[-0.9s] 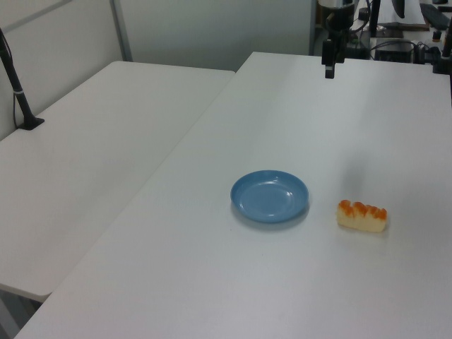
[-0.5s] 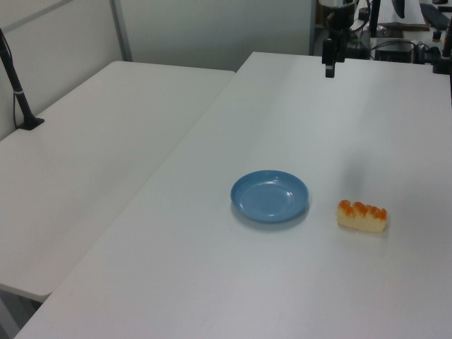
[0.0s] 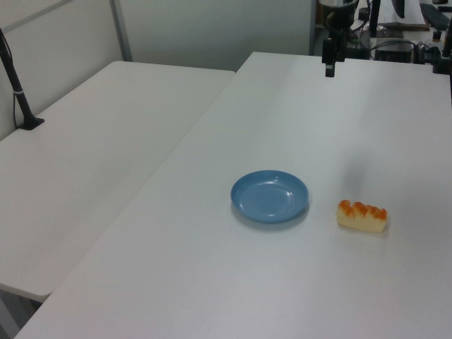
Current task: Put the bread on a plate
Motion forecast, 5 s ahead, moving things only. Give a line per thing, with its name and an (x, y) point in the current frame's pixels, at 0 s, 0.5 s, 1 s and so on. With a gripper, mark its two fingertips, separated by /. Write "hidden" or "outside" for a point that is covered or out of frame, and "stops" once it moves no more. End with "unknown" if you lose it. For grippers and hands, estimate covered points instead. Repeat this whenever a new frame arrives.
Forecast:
bread roll with orange top: (362, 216) (362, 216) (362, 216) (362, 216) (362, 216) (362, 216) (362, 217) (361, 218) (357, 200) (343, 151) (328, 133)
gripper: (340, 63)/(330, 77) (339, 66)/(329, 81) (336, 83)/(327, 99) (344, 133)/(337, 154) (360, 172)/(359, 197) (368, 191)/(367, 217) (365, 209)/(364, 236) (366, 216)/(365, 234) (361, 207)/(360, 217) (346, 154)/(345, 162) (335, 132)/(332, 140)

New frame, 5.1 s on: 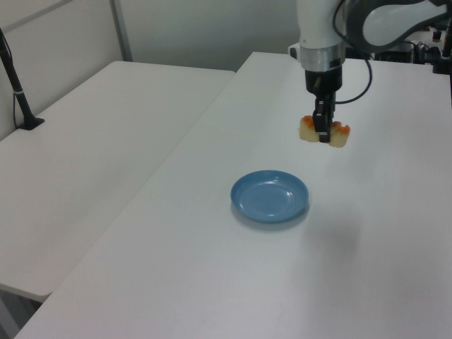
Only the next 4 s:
bread roll with orange top: (324, 131) (297, 135) (279, 143) (276, 161) (273, 180) (271, 188) stops
gripper: (327, 134)/(325, 142) (295, 141)/(291, 148) (279, 144)/(275, 151) (281, 161)/(276, 169) (278, 182)/(273, 192) (280, 178)/(267, 199) (276, 145)/(261, 164) (307, 86)/(294, 104) (324, 68)/(315, 84)

